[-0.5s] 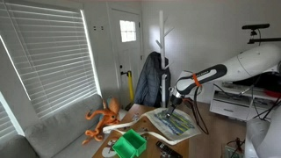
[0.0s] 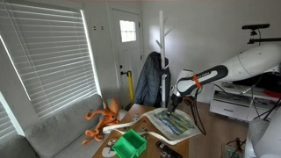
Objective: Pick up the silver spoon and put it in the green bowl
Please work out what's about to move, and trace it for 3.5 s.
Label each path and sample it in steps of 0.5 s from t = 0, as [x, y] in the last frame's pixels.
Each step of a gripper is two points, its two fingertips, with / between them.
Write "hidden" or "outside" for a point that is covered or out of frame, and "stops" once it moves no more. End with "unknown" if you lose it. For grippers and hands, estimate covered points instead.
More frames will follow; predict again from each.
gripper: [173, 112]/[169, 116] [177, 111]/[170, 115] [175, 113]/[170, 116] [172, 115]/[171, 116] [168, 115]/[167, 115] [161, 120]/[160, 121] [153, 123]/[152, 124] [140, 136]/[140, 137]

